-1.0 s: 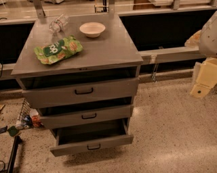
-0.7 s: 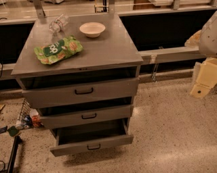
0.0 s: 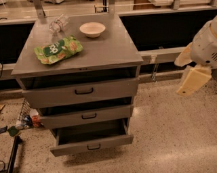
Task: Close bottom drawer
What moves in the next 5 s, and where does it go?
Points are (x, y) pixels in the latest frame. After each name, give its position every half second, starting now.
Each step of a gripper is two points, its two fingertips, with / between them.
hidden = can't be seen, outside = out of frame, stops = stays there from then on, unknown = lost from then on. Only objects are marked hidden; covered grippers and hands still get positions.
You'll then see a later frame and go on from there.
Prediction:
robot gripper with yellow fingers: (175, 64)/(179, 94) (155, 98)/(156, 107) (133, 118)/(134, 123) (125, 121)/(125, 124) (121, 133)/(121, 137) (116, 132)/(116, 135) (112, 136)/(113, 139) (110, 146)/(111, 149) (111, 147)/(111, 149) (111, 147)/(112, 150) (113, 146)/(113, 148)

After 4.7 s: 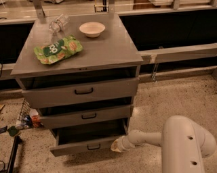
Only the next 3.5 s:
gray drawer with black handle: (92, 139) (92, 139) (92, 137) (91, 134) (91, 131) stops
robot gripper with yellow fingers: (111, 147)/(112, 150) (113, 145)/(114, 147) (114, 141)/(115, 144) (115, 137)/(115, 139) (115, 132)/(116, 135) (115, 131)/(116, 134) (113, 134)/(114, 137) (111, 137)/(112, 140)

